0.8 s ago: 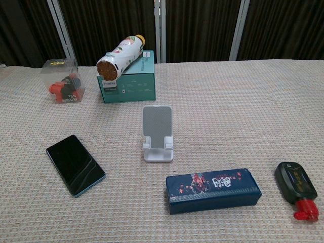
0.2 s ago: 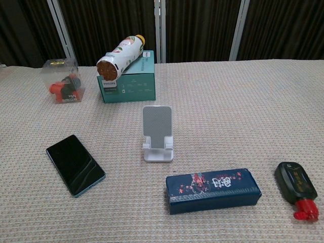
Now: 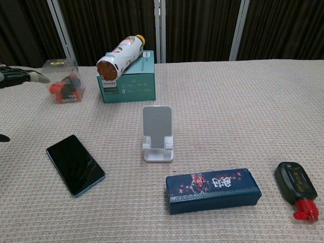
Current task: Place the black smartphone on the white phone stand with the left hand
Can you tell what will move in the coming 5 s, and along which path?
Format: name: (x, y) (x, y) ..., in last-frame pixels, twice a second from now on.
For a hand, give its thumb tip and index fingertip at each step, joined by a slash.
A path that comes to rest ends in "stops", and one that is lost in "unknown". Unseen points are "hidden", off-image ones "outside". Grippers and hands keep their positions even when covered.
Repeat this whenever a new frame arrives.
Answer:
black smartphone: (75, 165) (75, 165) (75, 165) (74, 153) (89, 115) (127, 77) (145, 95) (156, 99) (154, 103) (153, 107) (153, 110)
silver five-fingered robot hand: (9, 139)/(49, 81) (34, 163)/(74, 125) (55, 180)/(94, 156) (64, 173)/(100, 150) (79, 136)/(115, 117) (110, 99)/(152, 96) (129, 118)/(168, 123) (138, 124)/(178, 130) (136, 127)/(176, 133) (135, 130)/(178, 136) (132, 131)/(193, 137)

